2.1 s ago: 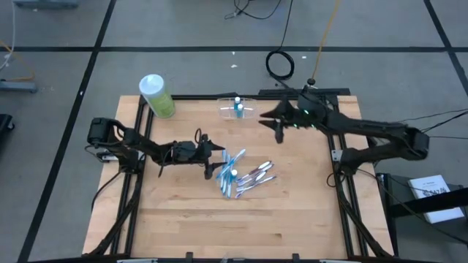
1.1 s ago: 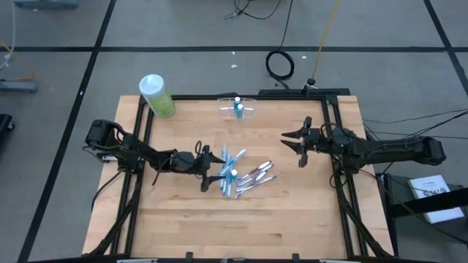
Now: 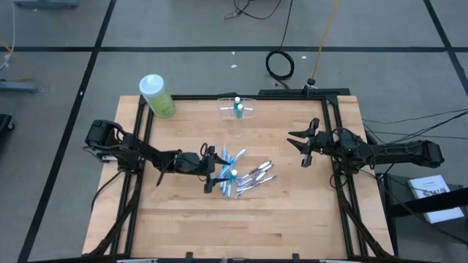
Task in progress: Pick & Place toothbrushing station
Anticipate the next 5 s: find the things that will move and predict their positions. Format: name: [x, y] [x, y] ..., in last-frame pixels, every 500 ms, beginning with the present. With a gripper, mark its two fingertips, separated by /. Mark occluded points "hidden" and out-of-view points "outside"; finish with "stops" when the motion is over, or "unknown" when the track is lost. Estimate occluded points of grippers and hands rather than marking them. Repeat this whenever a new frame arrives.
small teal bottle with white cap: [234, 176] [234, 176] [234, 176] [234, 176] [233, 172] [227, 137] [225, 105] [228, 102] stops
robot's left gripper: [231, 164]/[230, 179] [234, 165]/[234, 179] [238, 166]/[238, 180] [238, 169]/[238, 178] [239, 169]/[239, 174] [227, 123]/[229, 127] [229, 98]/[232, 102] [229, 95]/[233, 98] stops

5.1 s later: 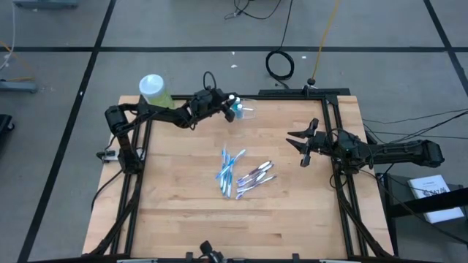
small teal bottle with white cap: [232, 102] [233, 107] [234, 107] [234, 108] stops
robot's left gripper: [233, 95]/[236, 98] [235, 102]/[237, 105] [235, 104]/[238, 107] [236, 105]/[240, 110] [236, 100]/[241, 106] [233, 99]/[238, 106] [212, 116]/[215, 124] [201, 122]/[204, 130] stops
robot's right gripper: [287, 138]/[288, 133] [287, 138]/[288, 133] [287, 138]/[288, 133] [287, 138]/[288, 133] [287, 137]/[288, 133] [287, 138]/[288, 133] [283, 145]/[284, 140] [256, 166]/[256, 161] [239, 182]/[238, 174] [241, 175]/[241, 168] [238, 175]/[238, 169]

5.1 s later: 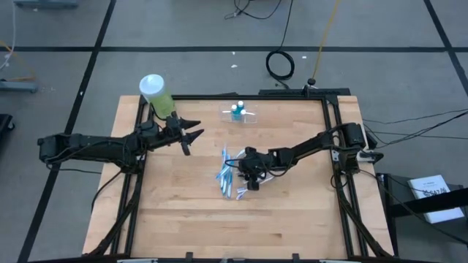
robot's right gripper: [239, 175]/[238, 169] [237, 171]/[236, 170] [237, 142]/[238, 141] [248, 92]/[248, 92] [248, 92]/[248, 92] [248, 95]/[248, 95] [247, 96]/[249, 95] [240, 109]/[242, 103] [245, 167]/[245, 159] [244, 179]/[243, 171] [245, 179]/[245, 172]

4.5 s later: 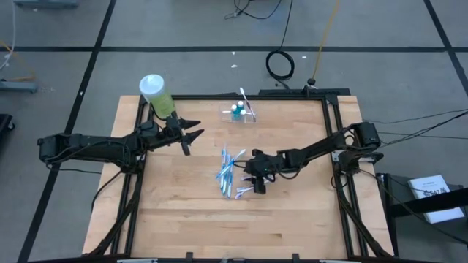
purple and white toothbrush: [261, 174] [261, 174] [261, 174] hidden hidden hidden [244, 92] [243, 94] [243, 96] [243, 98] [243, 102]
robot's right gripper: [244, 179]/[243, 171] [245, 179]/[245, 172] [243, 179]/[243, 172] [244, 175]/[244, 173] [241, 153]/[241, 153] [236, 110]/[236, 109] [240, 82]/[240, 82] [240, 81]/[240, 80] [242, 82]/[243, 81] [238, 91]/[239, 90] [239, 94]/[240, 93]

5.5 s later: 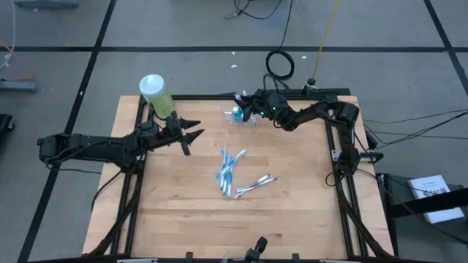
robot's right gripper: [235, 99]/[238, 96] [241, 103]/[244, 99] [241, 106]/[247, 100] [244, 110]/[248, 107] [245, 110]/[248, 106] [247, 177]/[246, 168] [248, 192]/[247, 185] [247, 187]/[246, 185] [247, 188]/[246, 184] stops

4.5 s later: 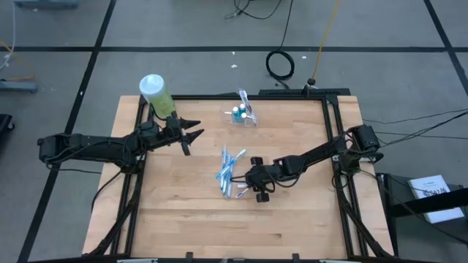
purple and white toothbrush: [257, 182] [257, 181] [254, 156] [250, 131] [248, 108] [249, 91] [249, 97] [249, 100] [249, 102] [246, 106] [246, 107]
robot's right gripper: [247, 185]/[246, 180] [246, 186]/[246, 181] [246, 183]/[246, 182] [240, 161]/[240, 161] [246, 99]/[247, 99] [247, 88]/[248, 88] [246, 94]/[247, 94] [246, 99]/[247, 98] [246, 99]/[247, 99] [243, 100]/[246, 98] [244, 97]/[247, 94]

